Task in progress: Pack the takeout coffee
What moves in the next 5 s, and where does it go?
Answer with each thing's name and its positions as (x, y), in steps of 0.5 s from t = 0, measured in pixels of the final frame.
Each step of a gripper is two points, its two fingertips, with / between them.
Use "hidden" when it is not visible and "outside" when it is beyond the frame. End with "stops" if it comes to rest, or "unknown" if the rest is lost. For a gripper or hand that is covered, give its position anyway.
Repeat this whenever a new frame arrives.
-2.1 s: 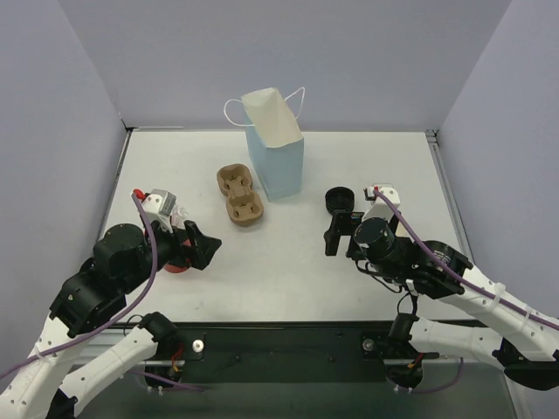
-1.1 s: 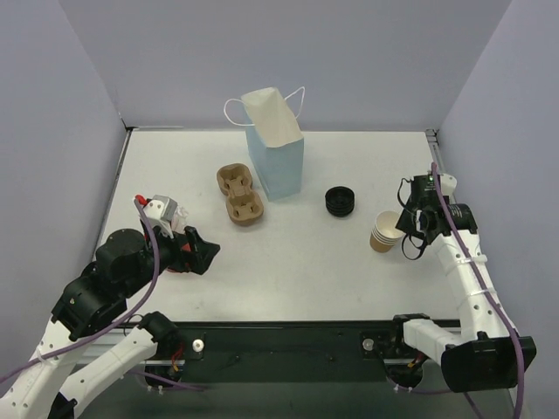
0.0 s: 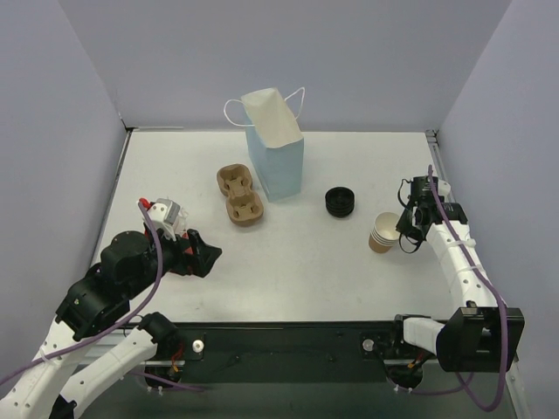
brown paper cup: (385, 230) (385, 230) (386, 229) (386, 229) (388, 227) (384, 221) (361, 222) (362, 211) (344, 216) (293, 250) (286, 262)
stack of paper cups: (384, 234) (385, 234) (386, 234) (386, 233) (388, 232) (382, 226) (356, 229) (351, 236) stops
robot's left gripper: (192, 242)/(221, 249) (193, 243)/(222, 250) (193, 243)/(222, 250) (193, 243)/(222, 250) (193, 243)/(222, 250) (194, 243)/(222, 250) (205, 238)/(234, 245) (217, 234)/(243, 241) (210, 227)/(238, 235) (191, 229)/(221, 237) (190, 231)/(220, 239)
robot's right gripper: (404, 231)/(405, 231) (404, 230)/(405, 230) (404, 229)/(405, 229) (406, 228)/(406, 228) (405, 225)/(405, 225) (401, 223)/(401, 223) (379, 231)/(379, 231) (381, 220)/(381, 220) (352, 210)/(352, 210) (305, 249)/(305, 249) (300, 251)/(309, 251)

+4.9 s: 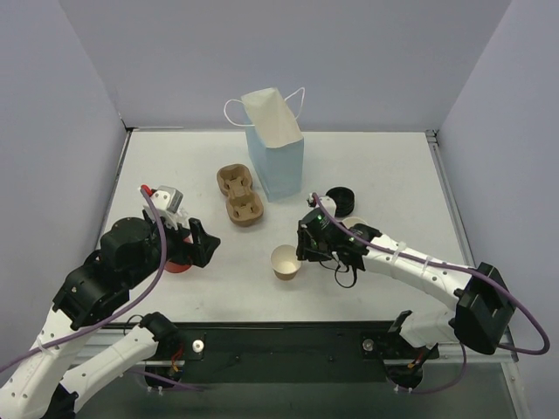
stack of paper cups: (352, 237) (356, 237) (374, 235) stops
black cup lid: (340, 198) (340, 198) (340, 198) (340, 198) (340, 198) (340, 198) (339, 196) (332, 190) (309, 220) (290, 247) (286, 255)
robot's left gripper: (190, 231)/(220, 239) (188, 234)/(218, 242) (184, 236)/(214, 244) (185, 236)/(215, 244) (185, 236)/(215, 244) (185, 237)/(215, 245) (186, 237)/(216, 245) (191, 228)/(221, 236) (234, 209)/(255, 223) (259, 226)/(265, 255) (272, 247)/(270, 276)
robot's right gripper: (299, 252)/(307, 252) (319, 233)/(326, 233) (347, 232)/(353, 233) (350, 199)/(357, 201) (350, 194)/(357, 196) (350, 196)/(357, 197) (352, 194)/(354, 194) (355, 183)/(357, 183) (320, 219)/(321, 219) (300, 244)/(302, 243) (296, 248)/(297, 247)

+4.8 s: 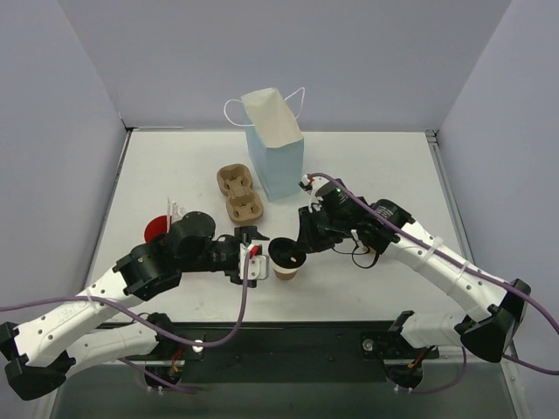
robot's left gripper: (268, 239)/(269, 269) (275, 246)/(274, 274) (276, 255)/(276, 266) (270, 254)/(275, 263) (279, 260)/(285, 264) (279, 262)/(285, 265) (268, 257)/(284, 268) (220, 236)/(246, 249) (205, 242)/(232, 254) stops
robot's right gripper: (297, 248)/(299, 247) (294, 251)/(296, 250) (290, 251)/(296, 249) (317, 235)/(327, 229) (300, 247)/(308, 236) (292, 251)/(293, 249) (299, 240)/(299, 240) (301, 236)/(302, 236) (293, 250)/(294, 249) stops

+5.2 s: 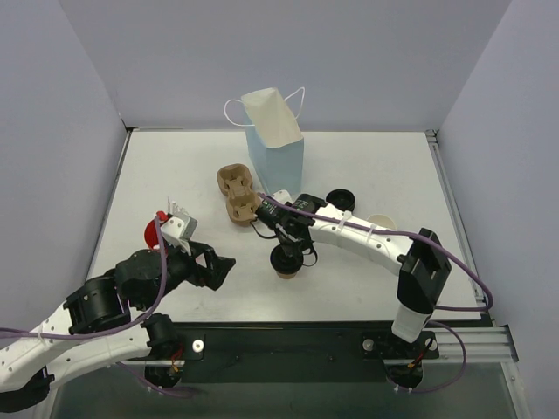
robot's left gripper: (207, 246)/(235, 259) (217, 249)/(244, 263) (235, 241)/(262, 255) (256, 233)/(275, 241) (265, 245)/(280, 251) (273, 245)/(285, 248) (275, 244)/(287, 246) (265, 244)/(280, 247) (263, 250)/(278, 253) (259, 253)/(273, 256) (256, 256)/(271, 259)
robot's right gripper: (297, 251)/(297, 251) (298, 248)/(302, 246) (303, 246)/(315, 243) (298, 248)/(308, 246) (297, 252)/(305, 251) (297, 251)/(301, 251) (296, 250)/(301, 249) (296, 249)/(300, 248) (295, 249)/(299, 249) (293, 250)/(301, 249) (294, 253)/(304, 251)

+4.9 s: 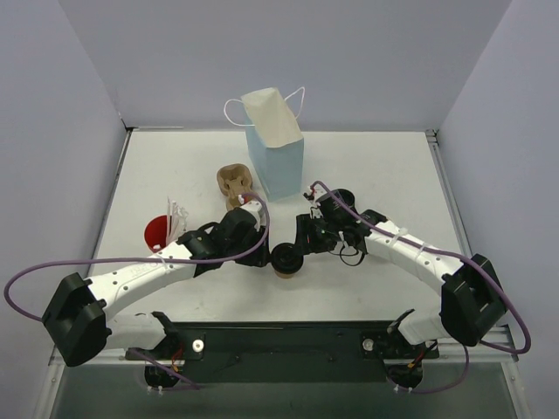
robot's left gripper: (256, 256)/(271, 259) (257, 256)/(271, 259) (259, 256)/(273, 258) (262, 255)/(276, 256) (263, 254)/(278, 256) (262, 244)/(278, 248) (267, 250)/(280, 253) (266, 245)/(282, 248) (256, 216)/(277, 220) (208, 215)/(238, 226) (206, 230)/(235, 240)
robot's right gripper: (294, 252)/(304, 251) (293, 253)/(301, 251) (294, 253)/(300, 252) (297, 251)/(303, 251) (298, 251)/(303, 250) (297, 254)/(302, 252) (298, 254)/(303, 252) (299, 255)/(307, 252) (296, 243)/(313, 238) (280, 257)/(305, 245) (279, 264)/(302, 252)

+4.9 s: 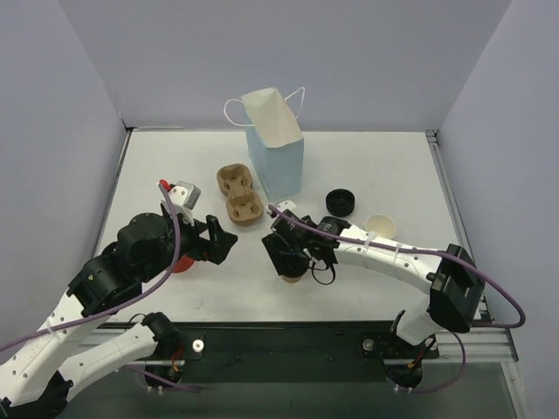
brown paper cup: (293, 266) (311, 253) (340, 257) (359, 261) (370, 261) (377, 261) stops
black cup lid: (293, 262) (312, 249) (341, 252) (361, 256) (373, 257) (380, 257) stops
robot's left gripper: (207, 226)/(236, 236) (204, 231)/(234, 241) (199, 229)/(230, 239) (198, 230)/(229, 240) (198, 230)/(229, 240) (197, 229)/(228, 239) (197, 194)/(233, 194) (240, 136)/(270, 129) (249, 136)/(274, 130) (249, 141)/(265, 137) (264, 136)/(264, 136)
robot's right gripper: (280, 265)/(303, 252) (290, 255)/(310, 247) (331, 250)/(353, 249) (350, 252)/(372, 256) (369, 247)/(391, 254) (366, 257)/(395, 266) (371, 240)/(402, 249) (359, 247)/(391, 249) stops

